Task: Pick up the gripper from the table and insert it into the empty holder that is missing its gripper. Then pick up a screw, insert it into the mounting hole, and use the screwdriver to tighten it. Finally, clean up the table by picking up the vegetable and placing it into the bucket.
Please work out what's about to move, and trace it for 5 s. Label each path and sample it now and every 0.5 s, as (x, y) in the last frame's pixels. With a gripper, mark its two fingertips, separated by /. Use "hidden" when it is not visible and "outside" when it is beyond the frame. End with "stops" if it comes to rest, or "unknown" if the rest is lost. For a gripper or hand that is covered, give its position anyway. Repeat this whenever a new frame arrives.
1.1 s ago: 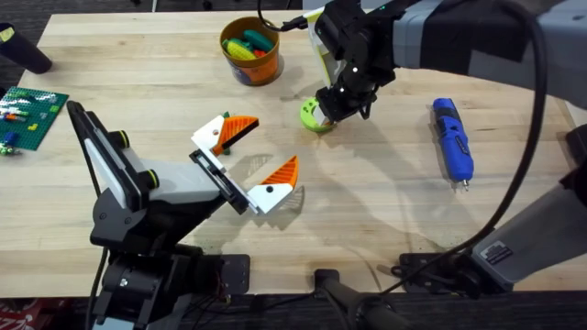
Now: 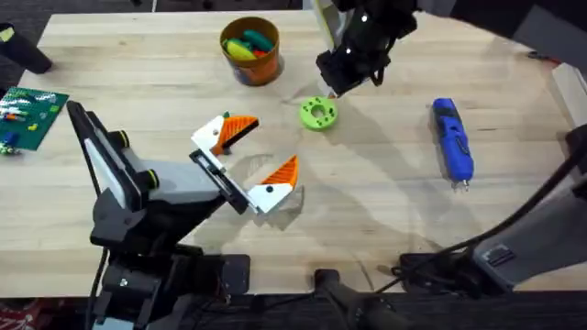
right gripper: (329, 96)/(337, 93) (313, 108)/(361, 83) (315, 120)/(352, 102) (316, 120)/(345, 107) (319, 116)/(339, 108) (321, 117)/(335, 110) (323, 117)/(333, 112) stops

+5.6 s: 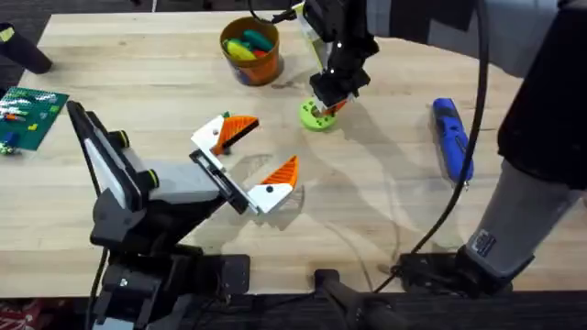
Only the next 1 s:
small black screw: (326, 115) (326, 114) (330, 87)
right gripper: (323, 114)/(327, 113) (323, 113)/(328, 112) (328, 85)/(332, 84)

